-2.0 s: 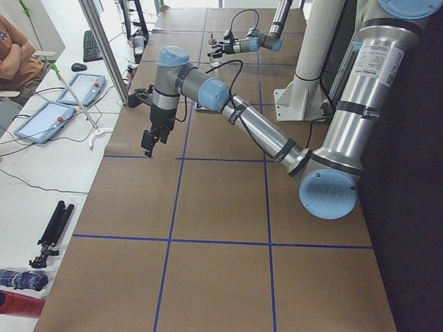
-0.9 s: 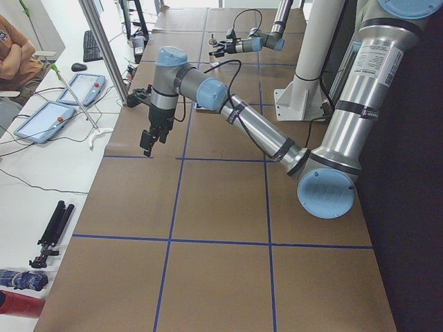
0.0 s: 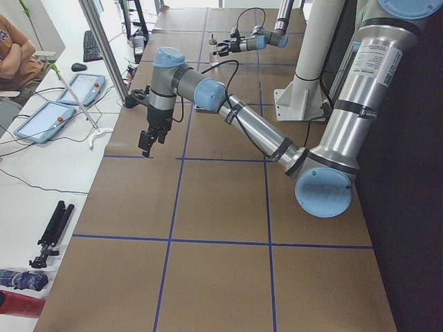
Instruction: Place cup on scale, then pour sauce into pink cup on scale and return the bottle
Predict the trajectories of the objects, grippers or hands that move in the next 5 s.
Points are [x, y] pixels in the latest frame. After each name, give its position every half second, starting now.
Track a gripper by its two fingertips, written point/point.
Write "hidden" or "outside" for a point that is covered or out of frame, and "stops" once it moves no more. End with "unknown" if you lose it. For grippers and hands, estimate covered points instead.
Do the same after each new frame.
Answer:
robot's left gripper: [146, 156]/[161, 144] [146, 156]/[160, 144] [145, 155]/[160, 143] [145, 154]/[160, 142] [145, 153]/[160, 142] [145, 152]/[160, 140] [144, 150]/[159, 138] [144, 147]/[158, 135] [144, 146]/[158, 135] [145, 150]/[160, 138] [143, 172]/[158, 158]
robot's right gripper: [214, 53]/[217, 46] [218, 54]/[221, 46] [224, 50]/[225, 43] [226, 40]/[227, 33] [226, 30]/[227, 24] [217, 20]/[219, 13] [209, 8]/outside [204, 1]/outside [210, 6]/outside [217, 4]/outside [226, 3]/outside

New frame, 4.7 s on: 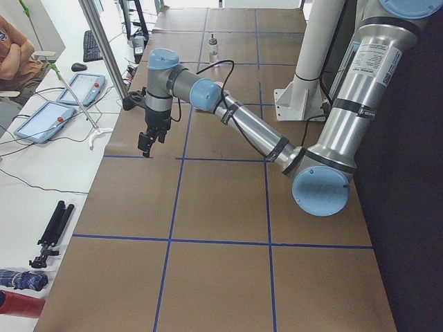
robot's left gripper: [146, 157]/[161, 144] [138, 193]/[155, 177] [141, 226]/[158, 205] [148, 239]/[164, 217] [165, 250]/[180, 228] [175, 240]/[189, 218] [177, 238]/[191, 217] [182, 246]/[195, 223] [186, 252]/[195, 228] [184, 249]/[193, 225] [184, 245]/[192, 221]

